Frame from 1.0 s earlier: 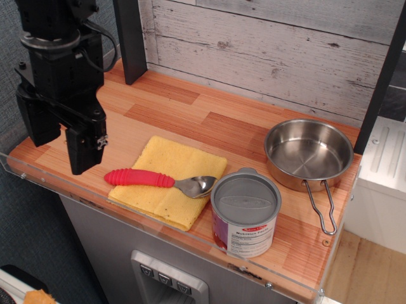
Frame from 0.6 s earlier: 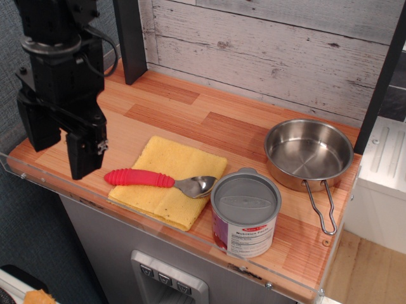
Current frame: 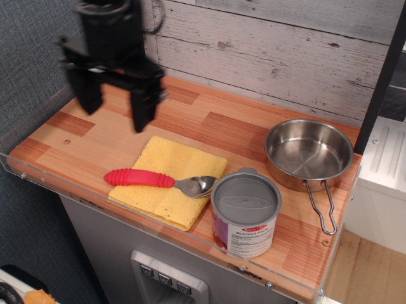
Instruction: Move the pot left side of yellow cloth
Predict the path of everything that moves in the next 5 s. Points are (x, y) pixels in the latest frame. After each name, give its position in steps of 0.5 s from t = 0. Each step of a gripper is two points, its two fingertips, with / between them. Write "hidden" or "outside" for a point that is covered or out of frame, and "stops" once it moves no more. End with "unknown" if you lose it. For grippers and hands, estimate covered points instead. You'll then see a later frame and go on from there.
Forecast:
steel pot with wire handle: (309, 157) (309, 157) (309, 157) (307, 155) (299, 148) (290, 140) (282, 132) (225, 95) (164, 88) (107, 102) (82, 116)
black robot gripper: (92, 112)/(141, 130) (174, 116)/(223, 130) (230, 134)/(276, 149) (236, 144)/(279, 158) (235, 139)/(267, 149) (234, 134)/(255, 140) (233, 129)/(244, 130) (180, 105)/(191, 101) (122, 101)/(132, 96) (73, 120)/(82, 114) (63, 136)/(69, 127)

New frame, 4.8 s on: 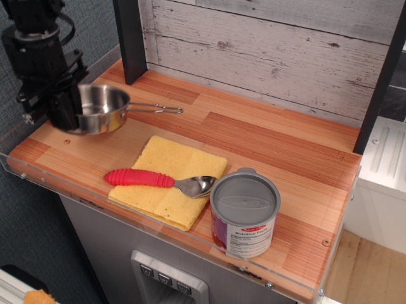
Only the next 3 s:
steel pot with wire handle: (91, 110) (71, 125) (67, 134) (70, 136) stops
black robot gripper: (65, 129)/(72, 122) (61, 146)/(66, 135) (62, 161)/(67, 149) (64, 170)/(72, 148) (57, 167)/(71, 138) (82, 123)/(110, 96) (120, 92)/(164, 82)

